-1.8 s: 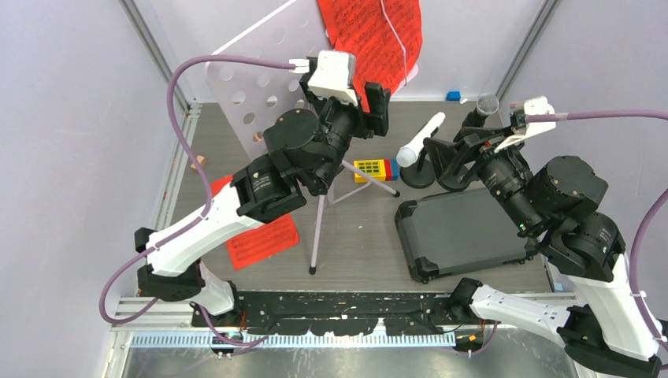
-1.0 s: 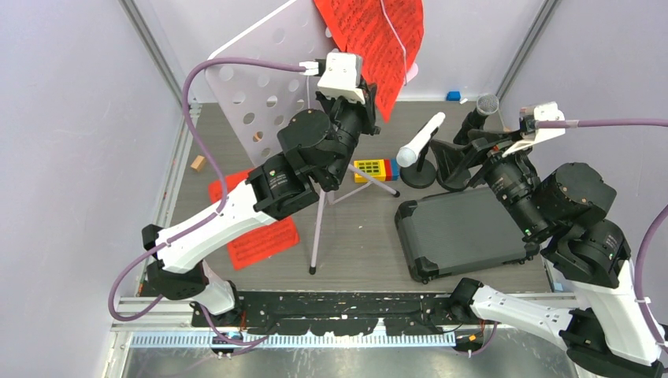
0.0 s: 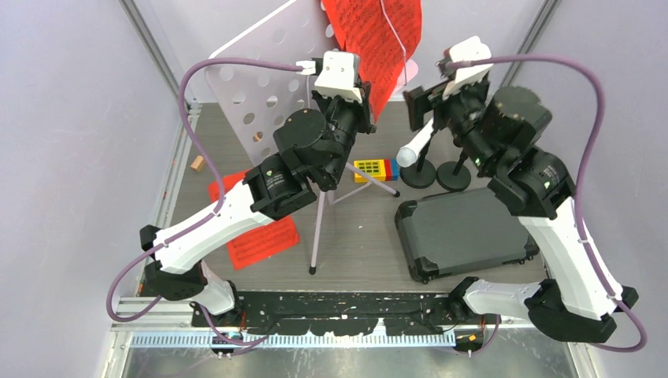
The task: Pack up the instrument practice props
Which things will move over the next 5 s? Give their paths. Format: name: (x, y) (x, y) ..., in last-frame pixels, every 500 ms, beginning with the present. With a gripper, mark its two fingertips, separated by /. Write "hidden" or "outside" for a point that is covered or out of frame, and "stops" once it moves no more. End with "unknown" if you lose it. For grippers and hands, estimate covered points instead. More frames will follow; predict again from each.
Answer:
red sheet music page: (373, 33) (376, 31) (376, 31) (376, 31) (375, 31) (373, 31) (368, 28) (340, 24) (275, 18) (194, 25) (152, 65)
robot's left gripper: (367, 80)/(368, 80) (364, 79)/(364, 79) (363, 79)/(364, 79) (363, 79)/(364, 79) (363, 79)/(364, 79) (364, 79)/(365, 79) (361, 73)/(361, 73) (336, 71)/(336, 71) (270, 66)/(271, 66) (198, 74)/(199, 74) (146, 103)/(147, 104)
robot's right gripper: (407, 92)/(447, 72) (409, 68)/(444, 46) (399, 58)/(426, 38) (397, 51)/(414, 37) (392, 46)/(400, 39) (397, 45)/(397, 44) (398, 43)/(398, 43) (399, 44)/(400, 44) (397, 46)/(402, 42) (391, 55)/(410, 40) (390, 61)/(410, 46)

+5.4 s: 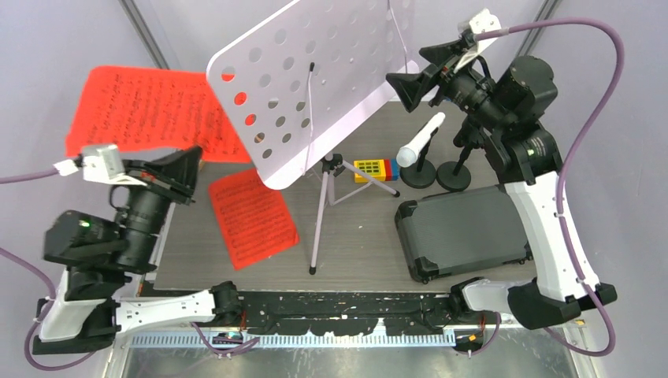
red sheet music page: (162, 115) (216, 174) (238, 181) (259, 188) (270, 196) (266, 206) (265, 212) stops
robot's left gripper: (201, 144)/(201, 144) (249, 196)/(250, 196) (256, 203)/(256, 203) (259, 192)/(260, 192) (269, 203)/(270, 203) (247, 210)/(248, 209) (225, 220)/(251, 212) (214, 203)/(244, 193) (255, 174)/(275, 168) (299, 145)/(318, 166) (309, 139)/(326, 161)
robot's right gripper: (389, 75)/(420, 50) (403, 95)/(435, 66) (400, 112)/(429, 85) (400, 117)/(429, 91) (397, 118)/(424, 93) (395, 119)/(421, 94) (394, 120)/(419, 95) (394, 124)/(420, 103) (408, 135)/(436, 126) (407, 161)/(433, 156) (408, 169)/(434, 163)

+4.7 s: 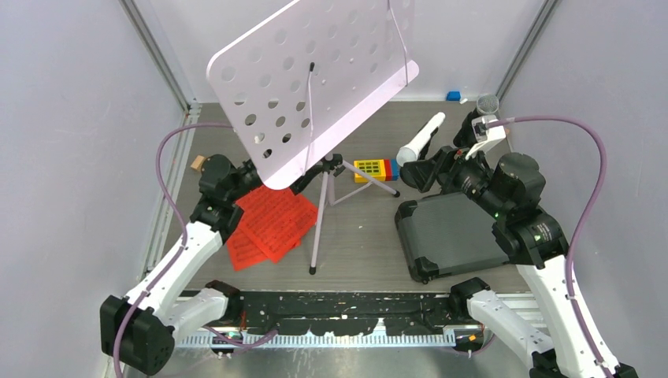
robot's left gripper: (302, 141)/(321, 165) (312, 136)/(328, 157) (322, 135)/(334, 152) (329, 136)/(339, 152) (331, 144)/(338, 156) (334, 149)/(337, 155) (332, 144)/(338, 156) (330, 140)/(339, 155) (335, 146)/(336, 149) stops
robot's right gripper: (407, 164)/(433, 158) (409, 169)/(434, 163) (409, 173)/(434, 167) (408, 175)/(434, 170) (408, 176)/(434, 171) (405, 180)/(428, 178) (380, 172)/(398, 179) (376, 172)/(394, 179) (376, 172)/(394, 179) (375, 174)/(393, 181) (347, 173)/(358, 177)

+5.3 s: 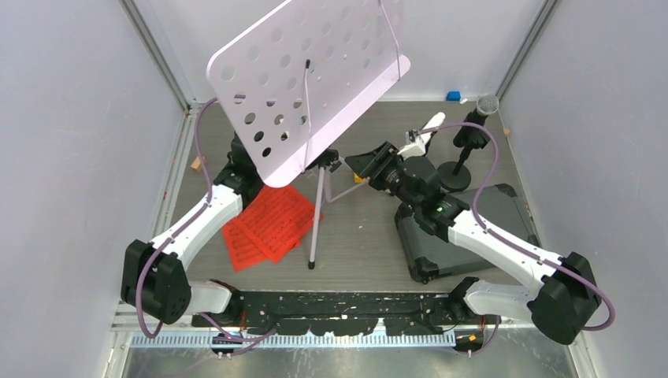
robot's right gripper: (347, 159)/(357, 166) (337, 156)/(343, 163) (331, 161)/(335, 165) (332, 164)/(334, 165) (331, 166)/(334, 164) (337, 168)/(338, 164) (342, 173)/(343, 161) (344, 171)/(368, 143) (354, 156)/(375, 160) (352, 161)/(353, 178) (345, 160)/(342, 173)

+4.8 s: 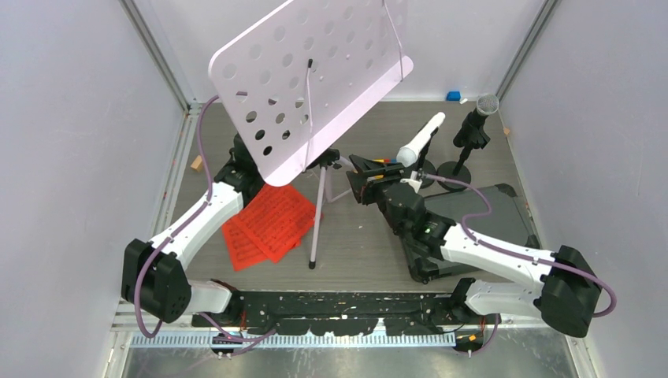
robot's right gripper: (352, 157)/(349, 171) (340, 161)/(338, 171) (335, 162)/(334, 165) (338, 160)/(339, 162) (334, 160)/(338, 160) (332, 162)/(335, 158) (335, 160)/(335, 156) (340, 174)/(337, 154) (340, 173)/(355, 146) (341, 172)/(370, 162) (348, 159)/(367, 170)

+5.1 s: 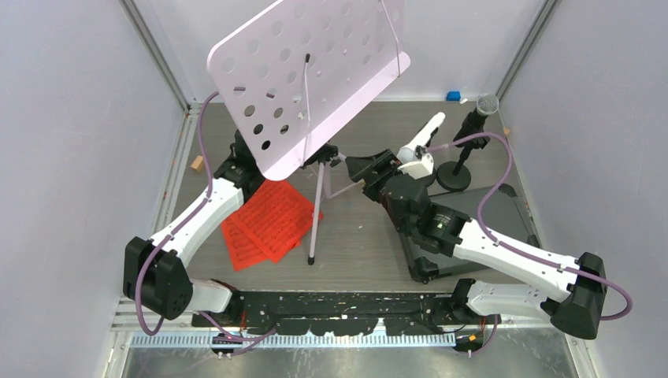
small black locking knob: (334, 162) (334, 162) (334, 162) (334, 162) (335, 162) (336, 164) (335, 169) (326, 201) (340, 209) (379, 216) (366, 202)
robot's right gripper: (349, 159)/(364, 173) (350, 151)/(353, 166) (343, 150)/(344, 162) (336, 158)/(336, 165) (336, 160)/(336, 161) (337, 161)/(338, 161) (334, 166)/(335, 165) (333, 184)/(333, 184) (342, 188)/(342, 187) (381, 182)/(382, 181) (363, 203)/(364, 202)

